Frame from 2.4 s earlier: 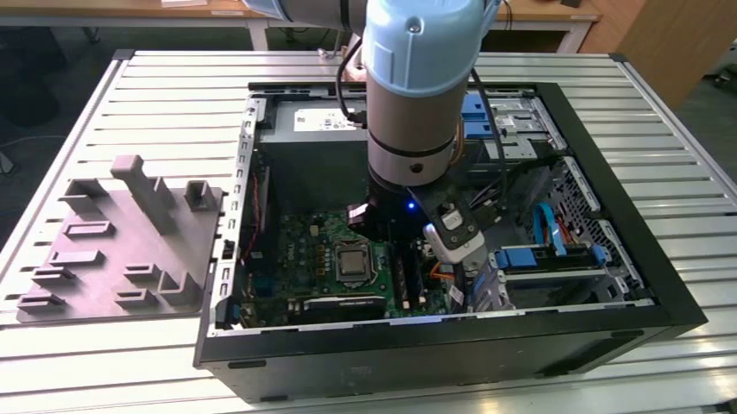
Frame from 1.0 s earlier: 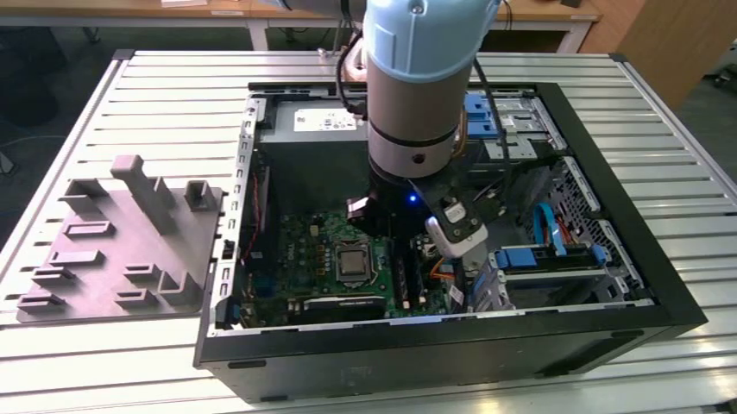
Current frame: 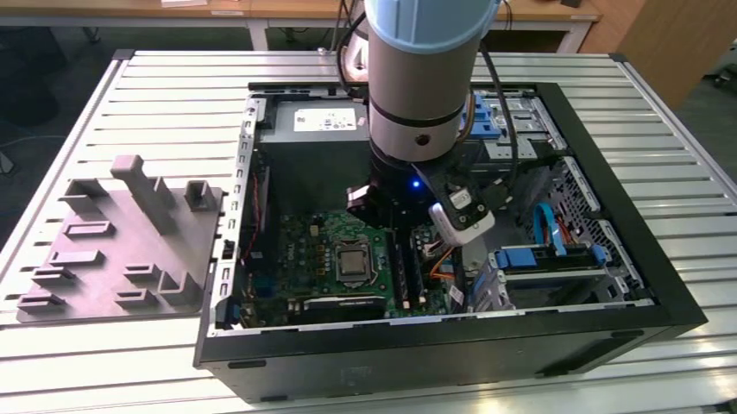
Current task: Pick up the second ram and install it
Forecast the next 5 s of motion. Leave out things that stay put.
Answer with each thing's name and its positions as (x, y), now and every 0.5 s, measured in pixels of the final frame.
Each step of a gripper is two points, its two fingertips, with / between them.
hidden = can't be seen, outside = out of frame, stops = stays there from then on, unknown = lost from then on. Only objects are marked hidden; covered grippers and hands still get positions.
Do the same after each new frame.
gripper: (407, 242)/(400, 242) (407, 242)/(400, 242) (407, 242)/(400, 242) (404, 242)/(403, 242) (404, 242)/(404, 242) (404, 241)/(403, 241) (403, 237)/(403, 237) (405, 235)/(405, 235) (404, 228)/(403, 228) stops

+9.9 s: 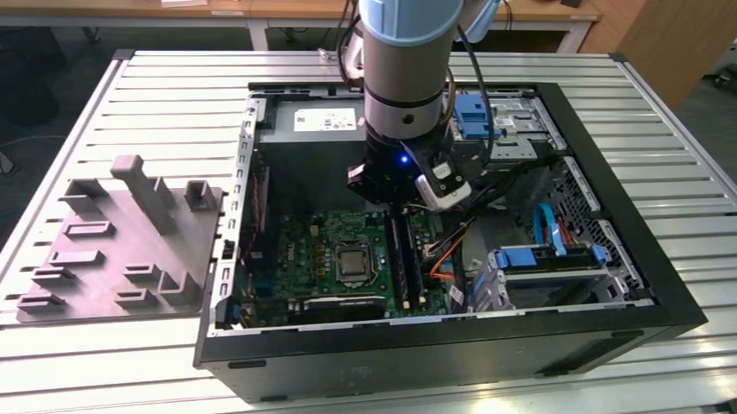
gripper: (397, 217)/(397, 217) (397, 218)/(397, 218) (397, 218)/(397, 218) (397, 216)/(397, 216) (398, 211)/(398, 211) (399, 208)/(398, 208) (399, 211)/(399, 211) (400, 219)/(400, 219) (401, 228)/(401, 228) (402, 237)/(402, 237) (403, 245)/(403, 245)

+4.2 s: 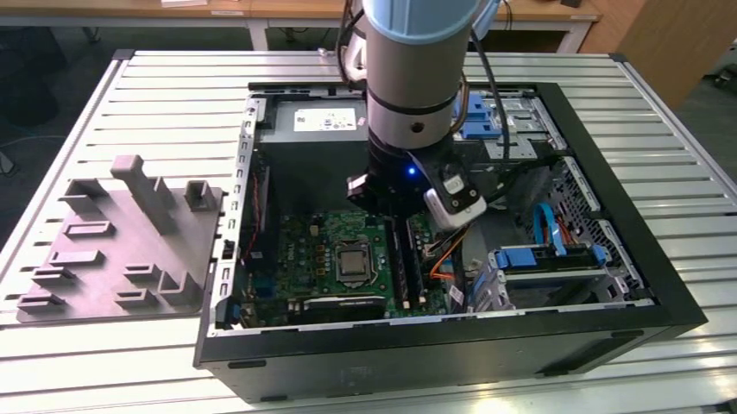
gripper: (401, 232)/(401, 232) (402, 241)/(402, 241) (403, 247)/(403, 247) (404, 254)/(404, 254) (405, 264)/(405, 264) (406, 269)/(406, 269) (406, 273)/(406, 273) stops

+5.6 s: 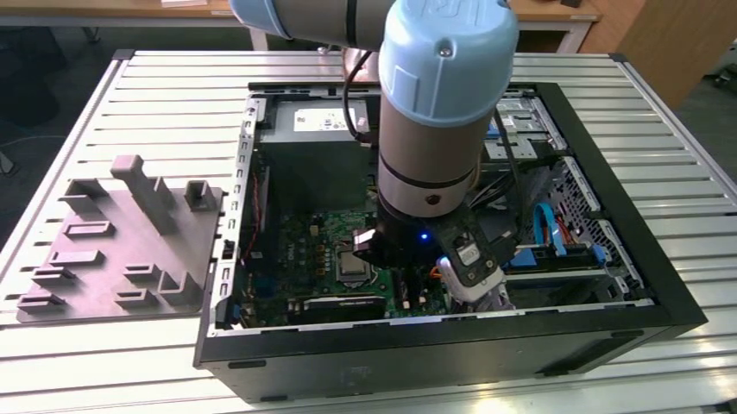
gripper: (408, 279)/(408, 279) (408, 280)/(407, 280) (407, 281)/(407, 281) (407, 281)/(407, 281) (407, 281)/(407, 281) (407, 282)/(407, 282) (407, 282)/(407, 282) (408, 280)/(408, 280) (410, 272)/(410, 272) (412, 264)/(412, 264) (412, 263)/(412, 263)

